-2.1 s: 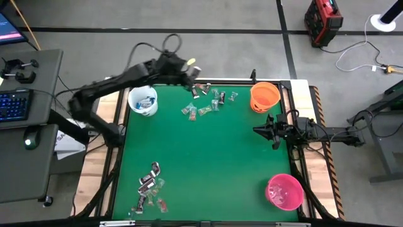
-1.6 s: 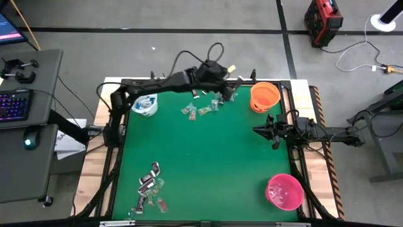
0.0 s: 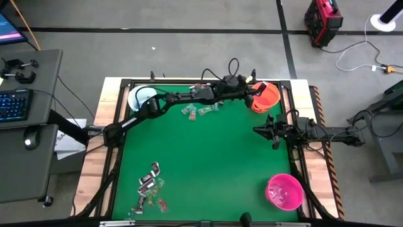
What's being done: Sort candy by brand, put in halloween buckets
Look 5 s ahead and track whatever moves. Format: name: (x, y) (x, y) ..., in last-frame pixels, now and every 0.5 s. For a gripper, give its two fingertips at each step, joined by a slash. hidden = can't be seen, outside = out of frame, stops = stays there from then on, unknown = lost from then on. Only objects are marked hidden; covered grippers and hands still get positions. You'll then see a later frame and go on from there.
brown wrapped chocolate bar: (262, 88) (261, 101) (263, 104) hidden hidden hidden (263, 105) (263, 105) (262, 104) (258, 105) (256, 104)
robot's left gripper: (258, 91)/(258, 91) (256, 88)/(258, 91) (243, 80)/(244, 83) (216, 96)/(216, 96) (189, 90)/(189, 90) (177, 80)/(177, 80) (169, 80)/(169, 80) stops
robot's right gripper: (254, 130)/(253, 129) (254, 130)/(253, 129) (254, 130)/(253, 129) (257, 123)/(257, 122) (268, 94)/(268, 94) (255, 98)/(255, 98) (252, 91)/(252, 91) (260, 92)/(260, 92) (252, 90)/(252, 90) (248, 93)/(248, 93) (242, 92)/(242, 92)

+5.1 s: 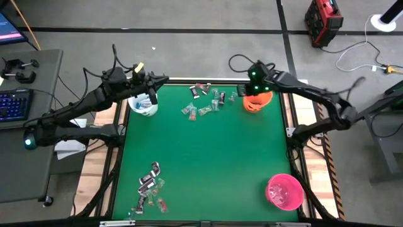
pink bucket: (284, 192) (284, 192) (284, 192) (281, 192) (275, 192) (271, 191) stops
brown wrapped chocolate bar: (222, 98) (222, 98) (222, 98) (222, 98) (222, 98) (222, 98) (222, 98) (222, 98) (222, 98) (221, 97) (224, 89)
robot's left gripper: (169, 78)/(169, 78) (169, 78)/(169, 78) (169, 78)/(169, 78) (168, 77)/(168, 77) (168, 77)/(168, 77) (168, 77)/(168, 77) (169, 84)/(169, 84) (170, 88)/(170, 88) stops
robot's right gripper: (243, 92)/(243, 92) (274, 157)/(274, 157) (282, 195)/(282, 195) (268, 194)/(268, 194) (260, 193)/(260, 193) (241, 152)/(241, 152) (211, 98)/(212, 98) (212, 83)/(220, 82) (220, 92)/(228, 91) (219, 95)/(226, 94) (221, 87)/(221, 86)

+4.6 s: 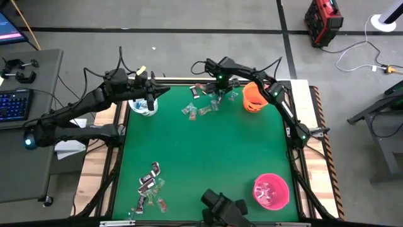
brown wrapped chocolate bar: (220, 97) (225, 87) (259, 90) (255, 94) (252, 98) stops
brown wrapped chocolate bar: (207, 88) (207, 88) (207, 88) (207, 88) (207, 88) (207, 88) (207, 88) (207, 88) (208, 87) (217, 79) (243, 86)
robot's left gripper: (170, 88)/(170, 88) (170, 88)/(170, 88) (169, 85)/(169, 85) (168, 82)/(168, 82) (167, 82)/(167, 82) (167, 82)/(167, 82) (168, 76)/(168, 76) (168, 77)/(168, 77) stops
robot's right gripper: (219, 95)/(224, 94) (222, 81)/(223, 81) (257, 82)/(257, 82) (258, 83)/(259, 83) (254, 86)/(258, 85) (224, 75)/(230, 75) (202, 84)/(210, 84) (205, 85)/(212, 85) (206, 87)/(211, 89) (212, 72)/(212, 72) (245, 85)/(245, 85)

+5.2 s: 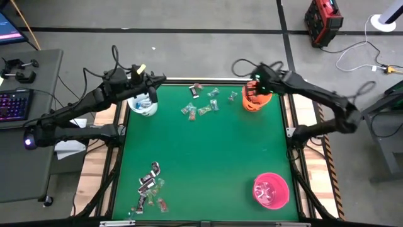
robot's left gripper: (166, 78)/(166, 78) (167, 76)/(167, 76) (167, 76)/(167, 76) (167, 76)/(167, 76) (167, 76)/(167, 76) (168, 78)/(168, 78) (168, 78)/(168, 78) (171, 77)/(171, 77) (188, 79)/(188, 79) (193, 88)/(193, 88) (190, 89)/(196, 90)
robot's right gripper: (258, 89)/(258, 89) (254, 94)/(256, 94) (239, 79)/(246, 79) (203, 96)/(211, 94) (186, 90)/(194, 88) (195, 87)/(202, 86) (196, 89)/(203, 88) (220, 79)/(225, 75) (250, 89)/(251, 89) (259, 107)/(259, 107) (256, 105)/(256, 105)

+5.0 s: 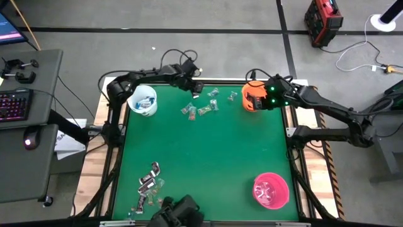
brown wrapped chocolate bar: (195, 92) (195, 92) (191, 94) (207, 90) (223, 86) (245, 88) (250, 95) (248, 97) (247, 96) hidden hidden
robot's left gripper: (190, 89)/(196, 90) (190, 91)/(196, 91) (188, 97)/(189, 97) (188, 81)/(188, 81) (219, 79)/(219, 79) (245, 85)/(245, 85) (249, 88)/(250, 89) (229, 81)/(232, 86) (197, 118)/(200, 123) (157, 158)/(157, 165) (153, 162)/(153, 169)
robot's right gripper: (256, 105)/(256, 105) (256, 105)/(256, 105) (255, 105)/(256, 105) (250, 102)/(250, 102) (240, 77)/(240, 77) (243, 67)/(243, 67) (244, 67)/(244, 67) (244, 67)/(244, 67) (243, 75)/(243, 75) (235, 91)/(235, 91) (229, 99)/(229, 99)

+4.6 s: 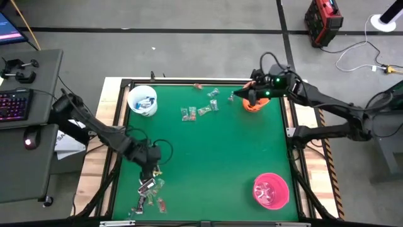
brown wrapped chocolate bar: (156, 168) (156, 168) (156, 168) (156, 168) hidden hidden (249, 95) (249, 96) (249, 96) hidden hidden
robot's left gripper: (154, 159)/(154, 166) (154, 161)/(154, 168) (154, 162)/(154, 169) (156, 162)/(157, 164) (192, 120)/(192, 120) (231, 96)/(231, 96) (250, 88)/(251, 90) (234, 86)/(237, 93) (193, 120)/(195, 127) (147, 164)/(148, 172) (148, 169)/(151, 176)
robot's right gripper: (233, 94)/(234, 94) (228, 101)/(228, 100) (227, 103)/(227, 102) (227, 103)/(227, 103) (225, 88)/(225, 88) (228, 77)/(228, 77) (228, 77)/(228, 77) (228, 77)/(228, 77) (227, 77)/(227, 77) stops

